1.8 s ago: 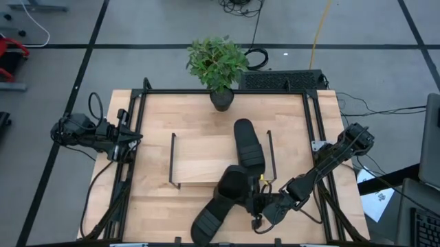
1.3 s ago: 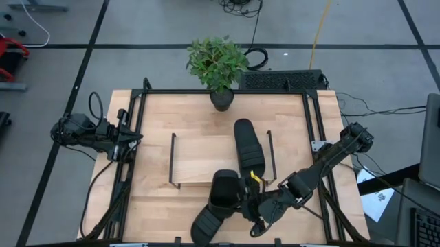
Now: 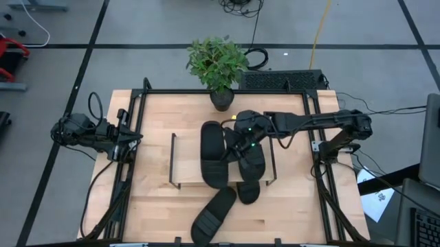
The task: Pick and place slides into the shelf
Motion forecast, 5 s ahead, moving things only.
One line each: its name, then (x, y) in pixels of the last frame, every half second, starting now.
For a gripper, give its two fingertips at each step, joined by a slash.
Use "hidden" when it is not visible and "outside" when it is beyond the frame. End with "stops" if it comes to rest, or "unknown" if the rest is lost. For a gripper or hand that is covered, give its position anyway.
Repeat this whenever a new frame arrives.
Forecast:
robot's right gripper: (221, 163)/(220, 162) (221, 161)/(221, 161) (217, 160)/(217, 160) (216, 158)/(216, 156) (218, 153)/(216, 146) (236, 147)/(235, 139) (247, 150)/(245, 142) (252, 148)/(250, 140) (251, 151)/(249, 144) (253, 149)/(250, 142) (257, 150)/(255, 144)

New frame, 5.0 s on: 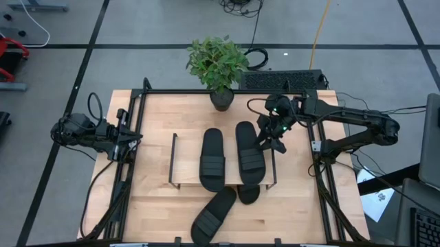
robot's right gripper: (257, 150)/(255, 144) (254, 156)/(251, 149) (247, 150)/(246, 148) (247, 147)/(246, 145) (256, 154)/(252, 143) (253, 160)/(250, 151) (248, 155)/(248, 153) (245, 154)/(245, 154) (245, 160)/(245, 160) (242, 159)/(242, 159) (242, 159)/(240, 154)

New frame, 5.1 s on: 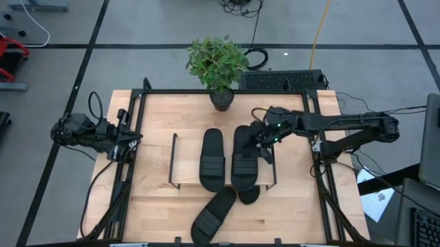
robot's left gripper: (143, 137)/(143, 137) (143, 137)/(143, 137) (143, 136)/(143, 136) (143, 136)/(143, 137) (141, 135)/(141, 135) (153, 129)/(153, 129) (170, 137)/(170, 137) (165, 154)/(165, 154) (153, 164)/(153, 166) (161, 184)/(161, 186) (193, 200)/(192, 201)
robot's right gripper: (242, 157)/(240, 150) (265, 135)/(265, 134) (279, 135)/(279, 135) (279, 148)/(279, 148) (279, 154)/(279, 153) stops

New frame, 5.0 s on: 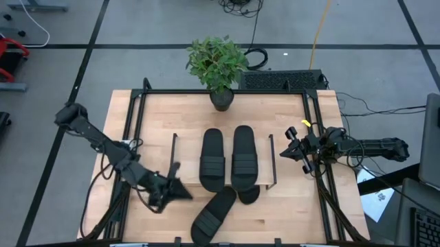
black slide sandal: (213, 215) (213, 215) (213, 215) (213, 215) (213, 215) (214, 215) (215, 213) (217, 213) (214, 212) (212, 210) (213, 203)
robot's left gripper: (193, 200)/(192, 201) (185, 202)/(184, 203) (189, 213)/(187, 218) (197, 233)/(193, 242) (203, 234)/(200, 242) (204, 227)/(201, 235) (206, 220)/(203, 226) (211, 221)/(209, 225) (208, 223)/(208, 223) (206, 217)/(206, 217) (207, 209)/(207, 209)

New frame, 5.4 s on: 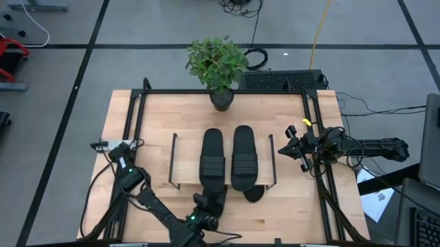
black slide sandal: (213, 196) (215, 189) (214, 185) (214, 184) (214, 184) (214, 184) (214, 184) (214, 184) (214, 184) (215, 182) (215, 180)
robot's left gripper: (215, 198)/(215, 198) (218, 191)/(218, 191) (218, 190)/(218, 190) (217, 190)/(217, 196) (220, 195)/(219, 202) (213, 217)/(213, 221) (192, 229)/(192, 229) (206, 224)/(206, 224) (210, 221)/(210, 221) (213, 219)/(213, 219) (213, 214)/(213, 214)

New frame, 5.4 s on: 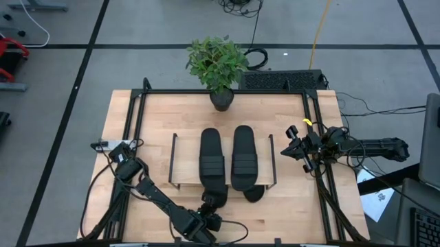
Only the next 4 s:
robot's left gripper: (217, 208)/(216, 208) (214, 226)/(214, 226) (199, 229)/(199, 229) (216, 192)/(216, 192) (177, 167)/(177, 167) (166, 154)/(166, 154) stops
robot's right gripper: (280, 154)/(280, 154) (280, 154)/(280, 154) (280, 154)/(280, 154) (281, 154)/(281, 154) (283, 156)/(283, 156) (273, 153)/(273, 153) (280, 159)/(280, 159) (299, 220)/(299, 220) (274, 223)/(274, 223)

